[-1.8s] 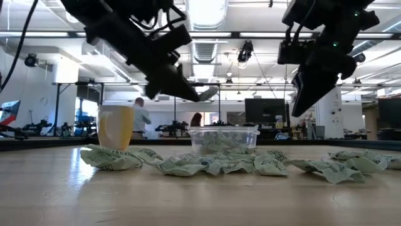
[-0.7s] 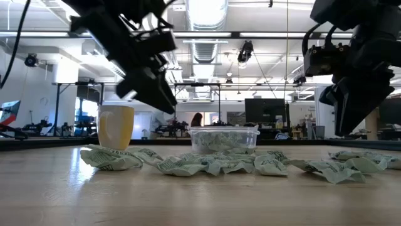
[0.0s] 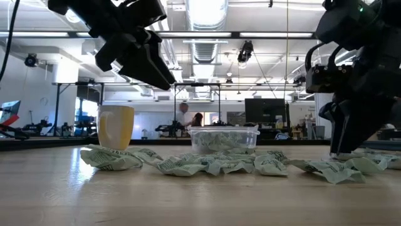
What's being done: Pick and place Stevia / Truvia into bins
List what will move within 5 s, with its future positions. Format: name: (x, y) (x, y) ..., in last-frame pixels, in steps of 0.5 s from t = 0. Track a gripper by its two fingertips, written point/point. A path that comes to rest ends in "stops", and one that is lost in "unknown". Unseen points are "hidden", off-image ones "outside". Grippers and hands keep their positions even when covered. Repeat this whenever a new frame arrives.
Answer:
pale green sweetener packet: (345, 156) (341, 153) (270, 103) (238, 104) (235, 124) (233, 134) (232, 137) stops
pale green sweetener packet: (145, 155) (145, 155) (145, 155) (145, 155) (145, 155) (145, 155) (145, 155) (148, 158) (148, 159) (165, 141) (197, 121)
pale green sweetener packet: (110, 160) (110, 160) (110, 160) (110, 160) (110, 160) (110, 160) (110, 160) (104, 161) (96, 161) stops
robot's left gripper: (173, 82)/(169, 87) (173, 82)/(169, 88) (168, 87)/(163, 93) (168, 87)/(163, 93) (155, 100)/(146, 103) (144, 125)/(124, 125) (159, 130)/(137, 131) (165, 155)/(144, 157) (156, 159)/(146, 160) (164, 140)/(163, 140) (210, 100)/(210, 100)
robot's right gripper: (341, 156)/(335, 156) (332, 154)/(332, 153) (250, 82)/(250, 82) (235, 105)/(235, 105) (234, 108)/(235, 105) (241, 106)/(240, 105) (245, 109)/(244, 108) (246, 110)/(246, 109) stops

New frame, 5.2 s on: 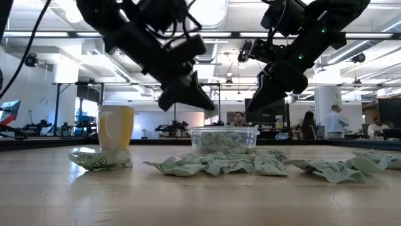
pale green sweetener packet: (211, 112) (209, 127) (209, 135) stops
pale green sweetener packet: (371, 155) (371, 155) (371, 155) (371, 155) (368, 155) (359, 155) (351, 155) (349, 155) (349, 156) (336, 148) (271, 107)
robot's left gripper: (211, 107)/(211, 107) (206, 111)/(206, 116) (174, 110)/(171, 116) (173, 97)/(170, 102) (173, 97)/(169, 102) (173, 97)/(169, 102) (173, 97)/(169, 102) (172, 98)/(168, 103) (172, 98)/(168, 103) (171, 98)/(168, 103) (166, 102)/(161, 108)
robot's right gripper: (248, 112)/(248, 111) (255, 117)/(254, 116) (319, 136)/(316, 138) (371, 143)/(366, 145) (374, 150)/(368, 151) (375, 158)/(370, 158) (339, 151)/(337, 150) (350, 147)/(340, 146) (355, 161)/(342, 156) (343, 155)/(341, 154) (269, 101)/(269, 101)

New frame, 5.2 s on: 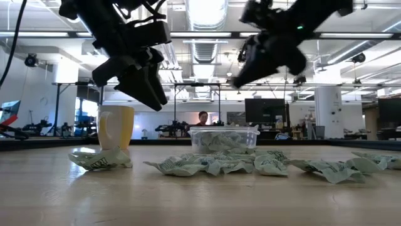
pale green sweetener packet: (233, 82) (236, 112) (235, 132) (235, 136) stops
pale green sweetener packet: (113, 158) (113, 158) (113, 158) (113, 158) (113, 158) (113, 157) (111, 155) (137, 135) (188, 104) (203, 104) (205, 117)
pale green sweetener packet: (95, 161) (95, 161) (95, 161) (95, 161) (95, 161) (94, 158) (88, 157) (80, 162) stops
robot's left gripper: (164, 103)/(160, 108) (152, 110)/(145, 115) (130, 125)/(115, 125) (119, 129)/(94, 128) (123, 145)/(100, 147) (118, 154)/(96, 156) (105, 159)/(92, 160) (117, 145)/(117, 145) (190, 103)/(190, 103) (205, 96)/(205, 96) (208, 105)/(208, 108)
robot's right gripper: (236, 86)/(236, 86) (236, 109)/(236, 109) (239, 109)/(238, 110) (242, 106)/(240, 107) (243, 107)/(242, 108) stops

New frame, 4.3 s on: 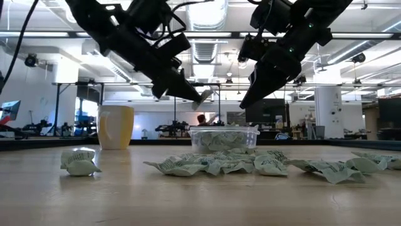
pale green sweetener packet: (202, 99) (204, 112) (206, 125) (207, 132) stops
pale green sweetener packet: (380, 160) (380, 160) (380, 160) (380, 160) (380, 160) (380, 160) (380, 160) (380, 161) (380, 161) (348, 143) (275, 116)
robot's left gripper: (199, 99)/(199, 99) (208, 105)/(208, 106) (185, 109)/(179, 111) (142, 115)/(117, 113) (131, 120)/(105, 119) stops
robot's right gripper: (243, 107)/(242, 108) (244, 107)/(243, 108) (253, 111)/(250, 112) (254, 110)/(251, 112) (331, 123)/(325, 128) (375, 125)/(362, 126) (381, 136)/(362, 137) (388, 154)/(368, 154) (384, 173)/(367, 170) (364, 150)/(364, 150) (263, 109)/(263, 109)

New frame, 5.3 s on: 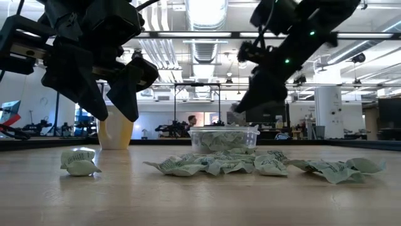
pale green sweetener packet: (238, 114) (238, 119) (237, 126) (236, 134) stops
pale green sweetener packet: (80, 162) (80, 162) (80, 162) (80, 162) (110, 148) (159, 124) (207, 99) (210, 121) (210, 125) stops
robot's left gripper: (133, 120)/(108, 120) (133, 120)/(108, 120) (115, 132)/(87, 130) (103, 164)/(65, 166) (83, 165)/(81, 166) (181, 99)/(180, 100) (204, 101)/(204, 102) (207, 102)/(207, 107) (181, 109)/(175, 113) (162, 113)/(149, 116) (160, 116)/(146, 118)
robot's right gripper: (238, 111)/(238, 111) (235, 117)/(236, 116) (249, 106)/(248, 105) (267, 72)/(263, 76) (277, 67)/(273, 70) (295, 90)/(291, 92) (296, 92)/(293, 94) (294, 91)/(291, 94) (320, 112)/(308, 117) (345, 158)/(324, 161) (346, 170)/(325, 172)

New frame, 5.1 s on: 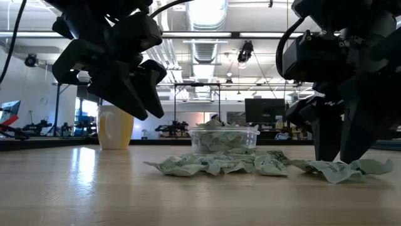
pale green sweetener packet: (370, 167) (362, 166) (373, 163) (256, 91) (238, 120) (236, 128) stops
pale green sweetener packet: (190, 158) (190, 158) (190, 158) (190, 158) (190, 158) (190, 158) (190, 158) (190, 158) (190, 159) (183, 158) (165, 155)
robot's left gripper: (160, 116)/(146, 119) (160, 117)/(146, 119) (159, 117)/(146, 119) (159, 117)/(145, 120) (159, 117)/(145, 120) (159, 117)/(145, 120) (162, 115)/(148, 117) (188, 136)/(172, 142) (198, 155)/(186, 162) (186, 160)/(178, 165) (166, 156)/(165, 156)
robot's right gripper: (347, 172)/(326, 174) (358, 181)/(344, 179) (346, 164)/(345, 164) (252, 86)/(252, 86) (238, 120)/(238, 120) (233, 123)/(233, 122) (240, 98)/(240, 97) (260, 64)/(256, 65) (265, 64)/(261, 66) (266, 65)/(262, 67) (267, 68)/(264, 70)

